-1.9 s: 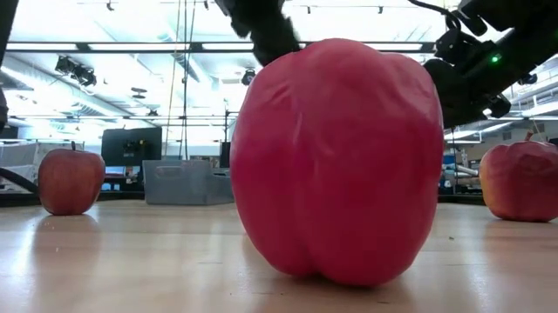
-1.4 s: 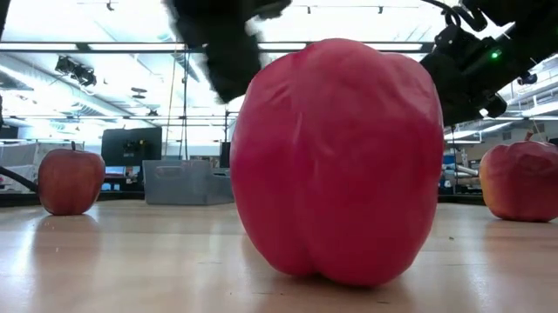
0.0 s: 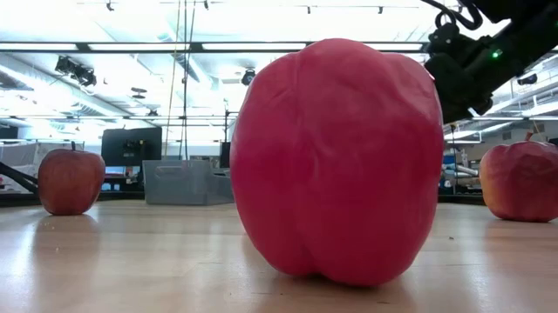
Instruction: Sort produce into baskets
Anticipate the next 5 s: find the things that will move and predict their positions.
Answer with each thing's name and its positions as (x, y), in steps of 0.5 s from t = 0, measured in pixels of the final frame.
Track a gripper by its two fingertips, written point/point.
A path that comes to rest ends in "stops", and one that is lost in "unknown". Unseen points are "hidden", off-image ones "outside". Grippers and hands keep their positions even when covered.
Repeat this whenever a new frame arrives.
robot's left gripper: outside outside outside outside outside (64, 97)/(65, 96) (221, 74)/(222, 73) (297, 81)/(298, 81) (315, 123)/(316, 123) (317, 147)/(317, 147) (304, 125)/(304, 125)
robot's right gripper: (405, 126)/(419, 129) (410, 130)/(421, 132) (410, 130)/(421, 132) (413, 135)/(423, 136) (412, 134)/(422, 136) (397, 115)/(405, 126) (367, 88)/(368, 108) (375, 102)/(383, 117) (384, 117)/(399, 129) (388, 118)/(402, 130) (387, 129)/(402, 136)

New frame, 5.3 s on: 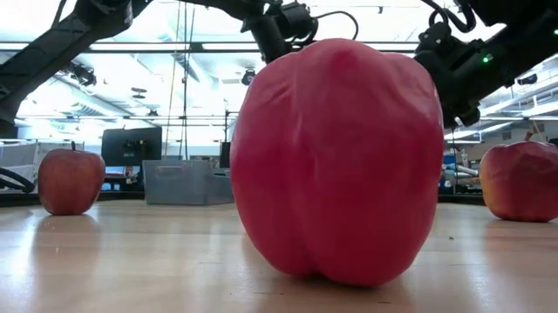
red bell pepper: (337, 162) (337, 162) (337, 162) (337, 162) (337, 162) (339, 161) (336, 160) (332, 159) (315, 76) (301, 37) (293, 64)
robot's left gripper: (303, 112)/(303, 112) (291, 111)/(291, 111) (304, 70)/(304, 70) (242, 39)/(242, 39) outside outside outside outside outside (174, 43)/(174, 42) (146, 105)/(146, 104)
robot's right gripper: (386, 128)/(402, 135) (384, 126)/(400, 134) (379, 58)/(369, 90) (377, 9)/(338, 49) (398, 12)/(347, 53) (376, 32)/(339, 66) (362, 56)/(331, 88) (346, 76)/(335, 88) (332, 45)/(329, 49) outside (302, 22)/(302, 24)

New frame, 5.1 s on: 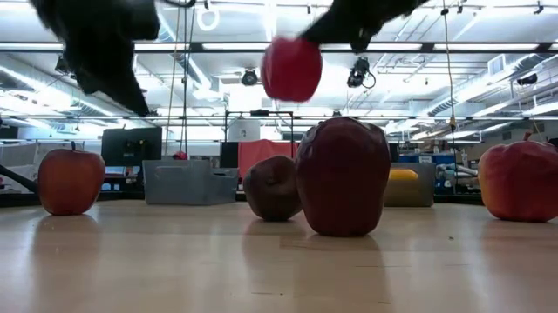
red bell pepper: (291, 70) (310, 144) hidden hidden hidden hidden hidden hidden hidden hidden hidden
robot's left gripper: (147, 116)/(147, 115) (167, 141)/(167, 141) (192, 128)/(194, 127) (197, 118)/(200, 119) (206, 117)/(210, 117) (211, 131)/(214, 128) (238, 102)/(237, 93) (239, 115)/(238, 106) (246, 95)/(245, 85) stops
robot's right gripper: (301, 42)/(301, 43) (311, 124)/(312, 124) (326, 158)/(326, 158) (318, 140)/(322, 141) (366, 108)/(372, 114) (432, 110)/(435, 115) (512, 109)/(514, 116) (536, 123)/(538, 128) (542, 129)/(544, 132) (542, 135)/(542, 135) (530, 136)/(530, 136)

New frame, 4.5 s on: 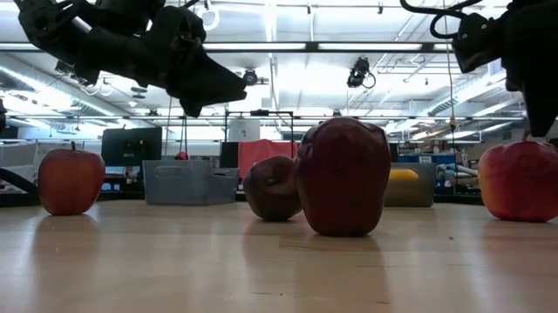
red-yellow apple: (522, 181) (517, 180) (519, 181) (519, 181) (519, 181) (522, 181) (532, 181) (537, 182) (535, 182) (514, 182) (490, 183)
robot's left gripper: (247, 93)/(246, 83) (247, 93)/(246, 81) (247, 93)/(246, 82) (246, 94)/(246, 83) (245, 99)/(244, 89) (245, 99)/(244, 89) (245, 99)/(244, 90) (245, 99)/(244, 89) (245, 99)/(244, 89) (229, 92)/(229, 79) (208, 103)/(208, 93)
robot's right gripper: (542, 135)/(542, 135) (530, 136)/(530, 136) (512, 136)/(510, 137) (508, 137)/(508, 137) (517, 135)/(514, 135) (522, 132)/(515, 136) (528, 130)/(519, 134) (525, 130)/(513, 136) (530, 135)/(525, 137) (480, 108)/(479, 108) (463, 98)/(451, 107)

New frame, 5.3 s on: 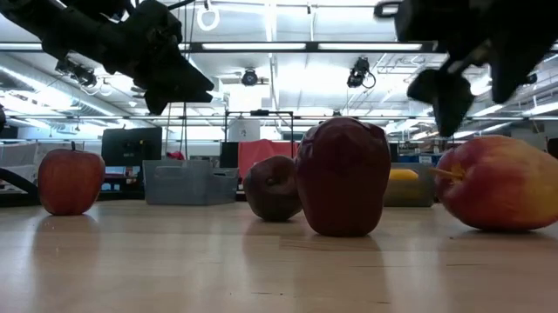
red-yellow apple: (500, 183) (497, 184) (412, 147) (327, 110) (242, 72) (241, 72) (242, 85) (242, 123) (241, 168) (244, 186) (253, 187)
robot's left gripper: (212, 97)/(213, 86) (212, 98)/(213, 86) (217, 91)/(220, 82) (229, 35)/(231, 28) (236, 43)/(238, 37) (239, 44)/(240, 42) (240, 41)/(240, 41) (240, 42)/(241, 42) (231, 99)/(236, 93) (230, 141)/(239, 136) (251, 171)/(261, 166)
robot's right gripper: (503, 99)/(449, 135) (532, 171)/(459, 196) (323, 64)/(321, 78) (248, 57)/(260, 72) (241, 61)/(254, 77) (241, 60)/(254, 76) (241, 60)/(254, 76) (242, 62)/(258, 78) (267, 118)/(285, 120) (270, 129)/(288, 136) (279, 141)/(296, 146)

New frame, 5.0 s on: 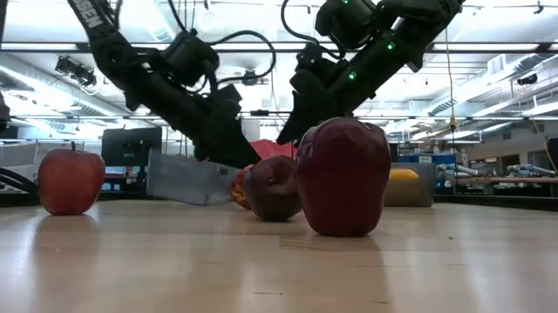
red-yellow apple: (253, 187) hidden hidden hidden hidden (267, 155) (223, 148) (202, 176) (200, 183) stops
robot's left gripper: (251, 171)/(261, 166) (261, 176)/(261, 166) (261, 176)/(261, 166) (261, 175)/(261, 166) (265, 169)/(267, 160) (258, 107)/(258, 96) (225, 88)/(228, 78) (205, 113)/(206, 107) (185, 119)/(171, 109) (222, 164)/(221, 164) (217, 171)/(221, 172)
robot's right gripper: (279, 141)/(296, 146) (320, 146)/(324, 149) (313, 162)/(315, 163) (307, 179)/(308, 180) (308, 180)/(308, 180) (288, 135)/(288, 135) (241, 117)/(242, 117) (234, 130)/(242, 130) (284, 117)/(290, 118) (316, 120)/(318, 123) (340, 155)/(343, 153)

